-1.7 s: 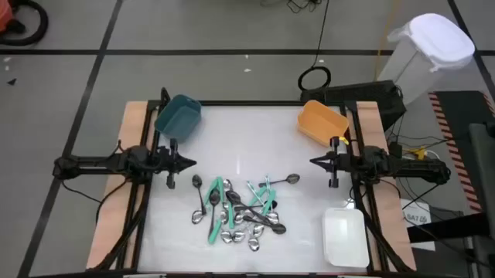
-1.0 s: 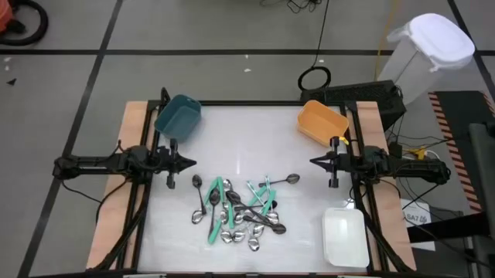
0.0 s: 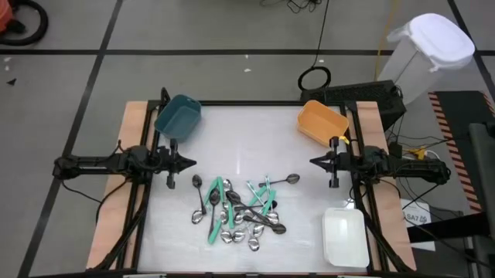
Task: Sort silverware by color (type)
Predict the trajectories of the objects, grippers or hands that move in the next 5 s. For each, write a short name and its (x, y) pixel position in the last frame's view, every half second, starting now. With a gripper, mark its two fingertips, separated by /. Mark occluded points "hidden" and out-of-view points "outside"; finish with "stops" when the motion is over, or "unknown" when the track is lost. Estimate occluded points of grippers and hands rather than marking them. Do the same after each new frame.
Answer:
robot's left gripper: (197, 164)/(197, 164) (197, 163)/(197, 164) (197, 163)/(197, 163) (197, 162)/(197, 163) (196, 162)/(196, 162) (188, 148)/(188, 148) (206, 166)/(206, 166) (219, 184)/(219, 184) (234, 190)/(234, 190) (239, 183)/(239, 183) (239, 181)/(239, 181)
robot's right gripper: (309, 162)/(309, 162) (315, 156)/(315, 156) (313, 152)/(313, 152) (300, 159)/(300, 159) (289, 174)/(289, 174) (284, 179)/(284, 179) (283, 181)/(283, 181) (284, 181)/(284, 181) (281, 188)/(281, 188) (281, 185)/(281, 185) (281, 181)/(281, 176)

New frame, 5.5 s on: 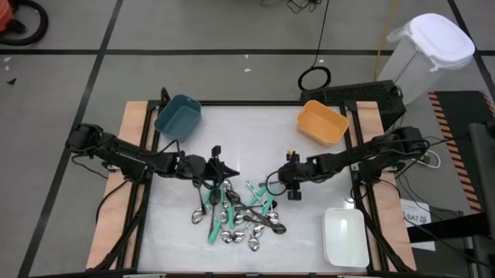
dark gray spoon: (282, 181) (282, 181) (281, 181) (282, 171) (278, 166) (272, 153) (270, 154) (271, 156) stops
robot's left gripper: (240, 173)/(240, 174) (240, 173)/(240, 173) (240, 173)/(240, 173) (240, 173)/(240, 173) (240, 173)/(240, 173) (242, 170)/(242, 170) (244, 163)/(245, 168) (260, 160)/(262, 171) (277, 160)/(281, 170) (277, 157)/(281, 167) (278, 155)/(281, 162)
robot's right gripper: (280, 182)/(280, 175) (280, 183)/(280, 177) (281, 179)/(281, 179) (281, 170)/(281, 170) (279, 166)/(279, 166) (273, 154)/(274, 154) (270, 154)/(270, 153) (270, 153)/(270, 152) (271, 157)/(271, 156) stops

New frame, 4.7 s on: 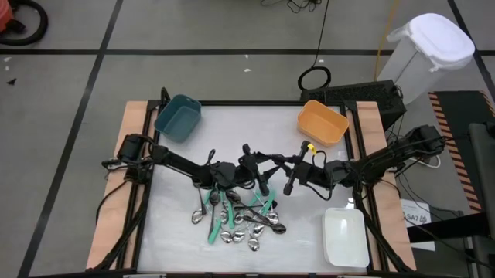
dark gray spoon: (271, 158) (271, 158) (268, 161) (265, 165) (265, 167) (265, 170) (265, 169) (265, 169) (265, 168) (265, 168) (278, 157)
robot's left gripper: (277, 155)/(281, 165) (279, 156)/(281, 159) (278, 159)/(278, 159) (270, 165)/(270, 165) (270, 174)/(270, 174) (270, 169)/(270, 169) (270, 166)/(270, 166) (270, 163)/(270, 163) (270, 163)/(270, 163) (269, 162)/(270, 164) (265, 162)/(268, 171)
robot's right gripper: (272, 157)/(272, 157) (272, 157)/(272, 157) (275, 157)/(277, 153) (274, 162)/(279, 154) (272, 171)/(274, 163) (268, 170)/(271, 164) (267, 165)/(270, 159) (266, 162)/(268, 160) (266, 162)/(268, 158) (266, 160)/(266, 160) (277, 153)/(277, 153)

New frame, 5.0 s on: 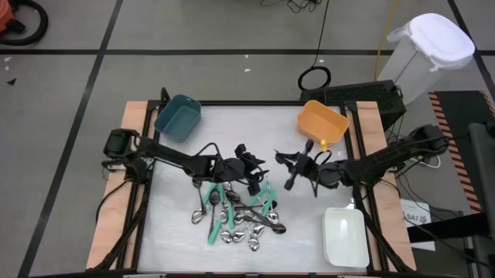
dark gray spoon: (278, 157) (289, 152) (296, 150) (308, 134) (315, 122) (318, 121) (321, 124) stops
robot's left gripper: (265, 162)/(268, 171) (261, 159)/(263, 169) (261, 161)/(262, 170) (261, 166)/(262, 175) (262, 167)/(263, 176) (263, 164)/(264, 173) (263, 162)/(264, 171) (263, 162)/(264, 172) (263, 162)/(264, 172) (262, 163)/(263, 172) (258, 167)/(259, 176)
robot's right gripper: (277, 153)/(277, 153) (288, 144)/(288, 144) (293, 147)/(293, 147) (305, 129)/(305, 129) (311, 116)/(311, 116) (314, 111)/(314, 111) (315, 117)/(315, 117) (315, 122)/(315, 122) (315, 123)/(318, 120) (311, 125)/(315, 119) (298, 153)/(301, 146)

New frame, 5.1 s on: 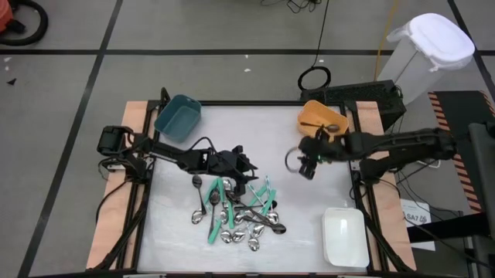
dark gray spoon: (244, 205) (244, 205) (244, 205) (245, 205) (246, 205) (248, 204) (251, 203) (253, 203) (256, 202) stops
robot's left gripper: (257, 169)/(258, 178) (255, 188)/(255, 197) (249, 202)/(246, 211) (246, 197)/(243, 206) (246, 197)/(244, 206) (246, 197)/(245, 202) (249, 197)/(247, 202) (253, 189)/(252, 194) (254, 193)/(253, 198) stops
robot's right gripper: (297, 158)/(300, 150) (281, 190)/(283, 182) (275, 204)/(276, 195) (271, 206)/(271, 197) stops

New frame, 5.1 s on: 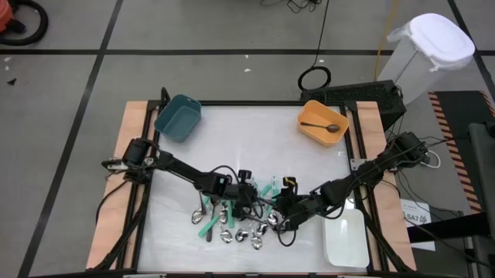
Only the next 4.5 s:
dark gray spoon: (257, 198) (257, 198) (258, 194) (260, 188) (261, 185) (261, 185) (261, 183) (263, 179) (272, 161) (285, 138)
robot's left gripper: (255, 193)/(254, 198) (254, 195)/(253, 196) (254, 192)/(254, 192) (259, 183)/(259, 184) (262, 183)/(262, 184) (262, 183)/(262, 183) (262, 180)/(262, 185) (260, 180)/(260, 188) (251, 172)/(252, 180) (246, 172)/(247, 180)
robot's right gripper: (272, 207)/(271, 198) (272, 207)/(271, 198) (271, 203)/(271, 194) (271, 195)/(273, 182) (276, 190)/(278, 178) (276, 188)/(277, 182) (277, 187)/(277, 183) (284, 184)/(284, 180) (296, 167)/(297, 163) (307, 144)/(308, 140)

